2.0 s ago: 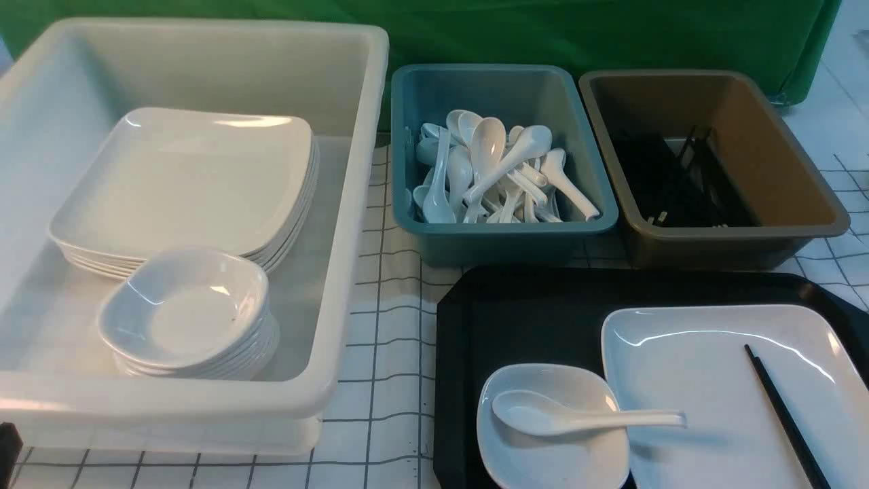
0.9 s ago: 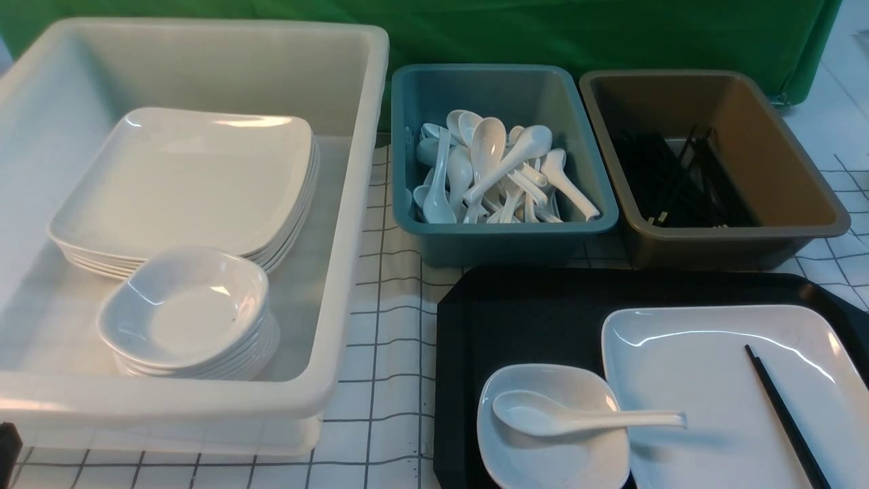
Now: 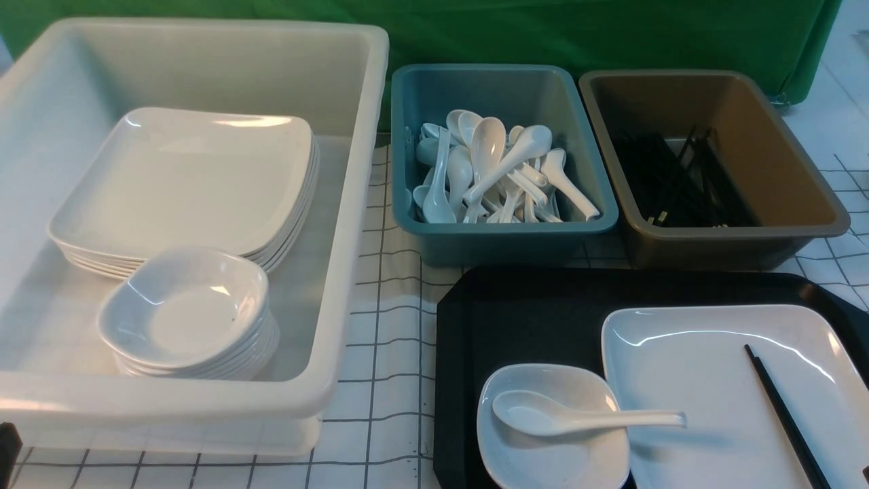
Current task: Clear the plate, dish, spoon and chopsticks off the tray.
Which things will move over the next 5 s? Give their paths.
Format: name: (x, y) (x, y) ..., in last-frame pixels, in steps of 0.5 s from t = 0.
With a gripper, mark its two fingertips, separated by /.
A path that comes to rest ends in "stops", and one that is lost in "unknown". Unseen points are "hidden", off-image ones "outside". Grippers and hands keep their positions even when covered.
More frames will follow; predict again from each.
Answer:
black chopsticks: (790, 427) (790, 427) (790, 427) (790, 427) (790, 427) (792, 424) (813, 231) (755, 114) (706, 118) (683, 177) (683, 177)
robot's right gripper: outside outside outside (830, 401)/(846, 399) (778, 391)/(811, 383) (786, 410)/(803, 405) (803, 223)/(822, 219) outside (700, 105)/(728, 105) (865, 70)/(868, 70) outside

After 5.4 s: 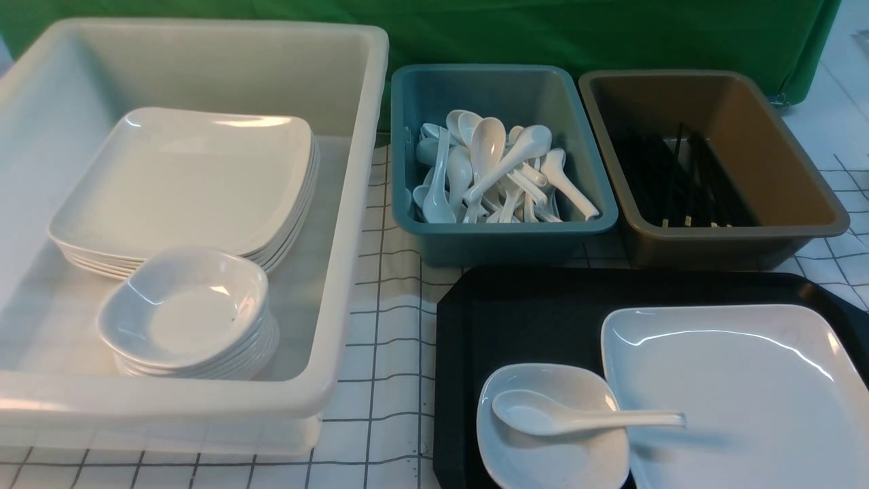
white soup spoon: (573, 416) (573, 416) (573, 416) (573, 416) (573, 416) (573, 416) (573, 416) (573, 418) (571, 433) (570, 447) (561, 291)
robot's left gripper: outside outside (252, 226)/(253, 224) (435, 239)/(436, 238) (346, 82)/(349, 84) (482, 367)/(485, 368) (617, 359)/(643, 385) (674, 386)/(691, 457) (663, 399)/(675, 466) (661, 431)/(665, 441) (662, 187)/(669, 194)

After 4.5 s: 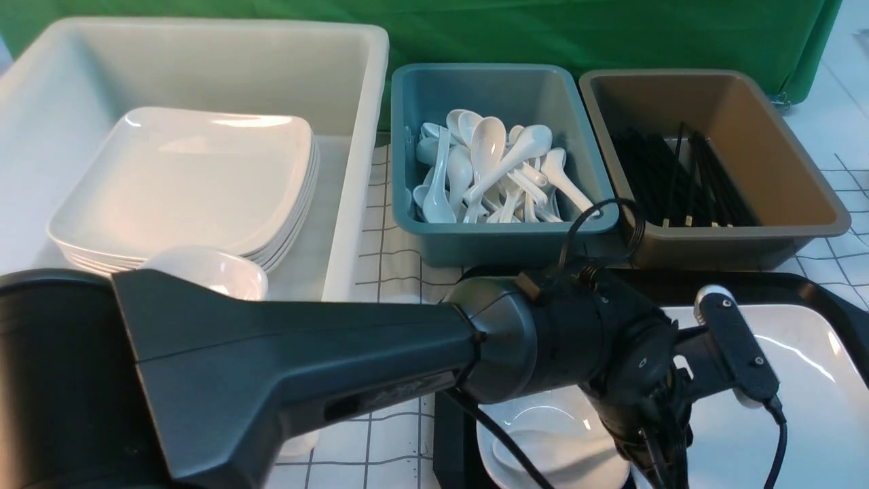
white soup spoon: (570, 447) (561, 291) (412, 202) (436, 146) (439, 161) (441, 175) (443, 187) (443, 187) hidden hidden (443, 187)
robot's left gripper: (661, 431)/(665, 441) (662, 187)/(669, 194) (441, 153)/(448, 153) (456, 18)/(463, 18) (428, 32)/(456, 33) (456, 70)/(482, 71) (433, 194)/(433, 194) (510, 375)/(512, 376) (514, 364)/(549, 385) (485, 347)/(522, 374) (487, 379)/(528, 404)

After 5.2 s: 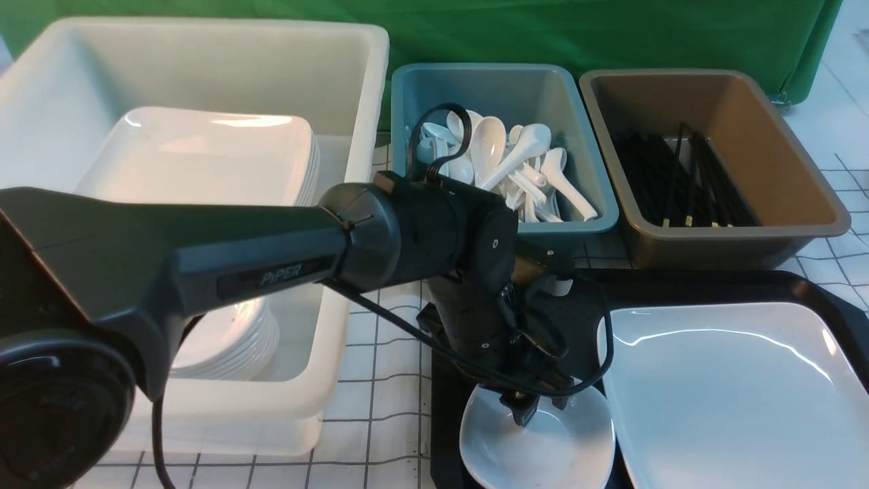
small white dish: (536, 436) (551, 416) (464, 265) (239, 227) (129, 253) (150, 283) (171, 294) (186, 302) stops
robot's left gripper: (486, 387)/(526, 411) (514, 387)/(519, 390) (479, 187)/(481, 188) (74, 158)/(76, 159) (58, 264)/(59, 263) (76, 268)/(87, 264) (57, 325)/(107, 310) (105, 294)/(145, 277) (286, 249)/(286, 249) (579, 434)/(596, 440) outside

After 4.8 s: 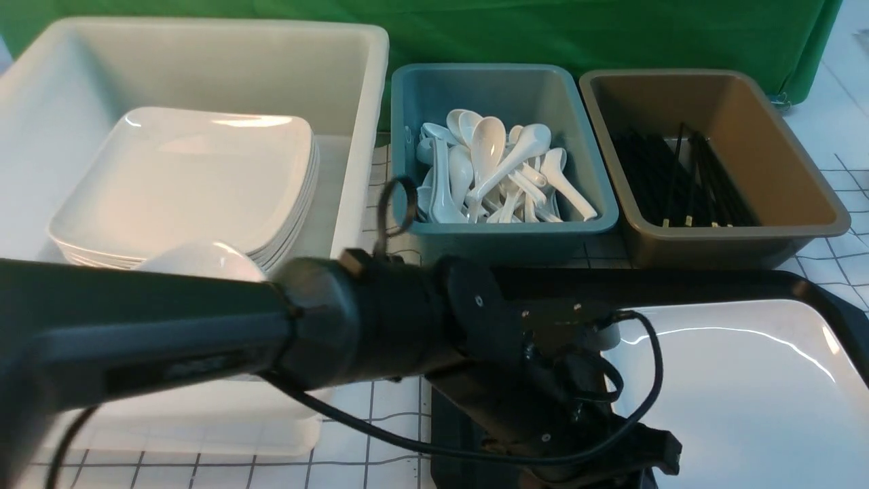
white square plate: (740, 401) (740, 401) (745, 400) (751, 399) (774, 390) (776, 346) (565, 237) (322, 118) (186, 74) (122, 79) (179, 105)
robot's left gripper: outside (608, 487)/(666, 483) (632, 466)/(683, 462) (648, 459)/(687, 456) (668, 450)/(675, 449) (661, 343)/(664, 343) (608, 263)/(611, 262) (271, 23)/(273, 22) outside outside (67, 114)/(69, 112)

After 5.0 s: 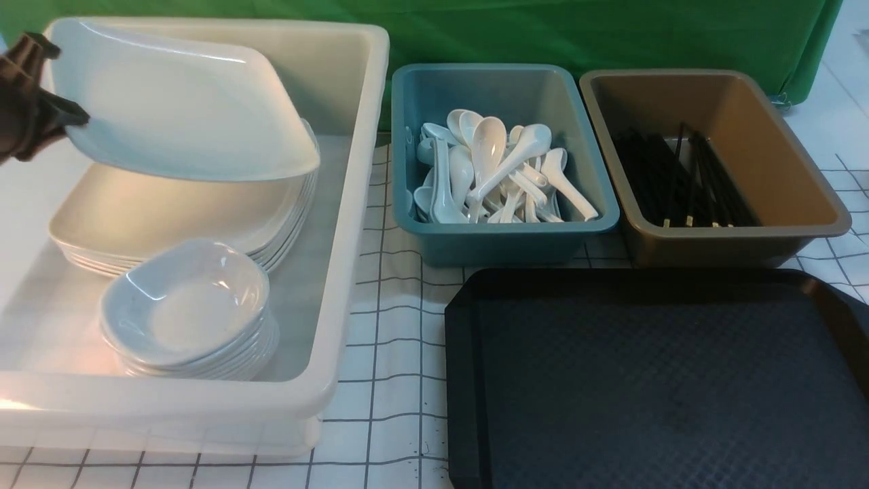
white square plate: (179, 105) (198, 140) (208, 155) (208, 170) (206, 174) (200, 175) (189, 176) (182, 177) (181, 179) (180, 184) (179, 186)
robot's left gripper: (67, 114)/(69, 112) (87, 167)/(88, 165) (104, 191)/(108, 185) (93, 218)/(119, 198) (110, 225)/(110, 225) (108, 233)/(108, 233) (78, 186)/(78, 186) (219, 191)/(219, 191) (288, 193)/(288, 193) (276, 228)/(276, 228) (245, 223)/(245, 223)

